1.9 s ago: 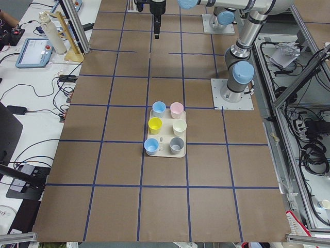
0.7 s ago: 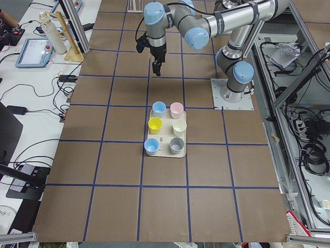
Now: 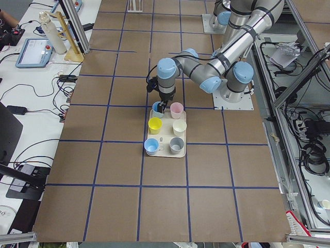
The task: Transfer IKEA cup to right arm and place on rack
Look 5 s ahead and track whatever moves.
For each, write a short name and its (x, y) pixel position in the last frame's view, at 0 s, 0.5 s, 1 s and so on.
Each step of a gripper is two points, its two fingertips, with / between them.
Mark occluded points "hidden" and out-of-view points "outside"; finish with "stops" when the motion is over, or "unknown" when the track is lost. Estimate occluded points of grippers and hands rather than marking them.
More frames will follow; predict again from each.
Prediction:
pink cup: (176, 110) (176, 110) (176, 110) (176, 110) (176, 110) (175, 103) (175, 83) (173, 58) (166, 27) (161, 2) hidden
robot's left gripper: (163, 112)/(171, 100) (166, 117)/(174, 105) (167, 118)/(175, 106) (168, 118)/(175, 108) (171, 115)/(173, 112) (173, 112)/(173, 112) (175, 98)/(175, 97) (170, 60)/(170, 60) (165, 29)/(165, 29) (163, 5)/(162, 5) (164, 3)/(163, 2)

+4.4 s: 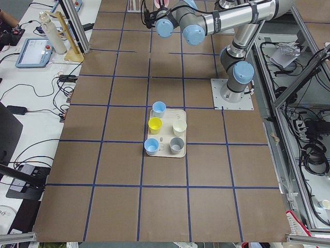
robot's left gripper: (162, 8)/(162, 7) (163, 3)/(163, 3) (165, 1)/(165, 1) outside outside outside outside outside outside (169, 2)/outside (169, 9)/outside

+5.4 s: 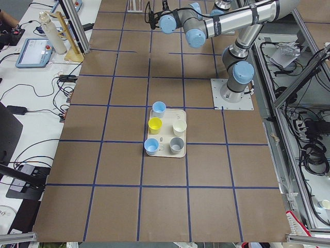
robot's left gripper: (167, 22)/(165, 6) (161, 37)/(160, 22) (157, 35)/(159, 25) (157, 43)/(158, 33) stops

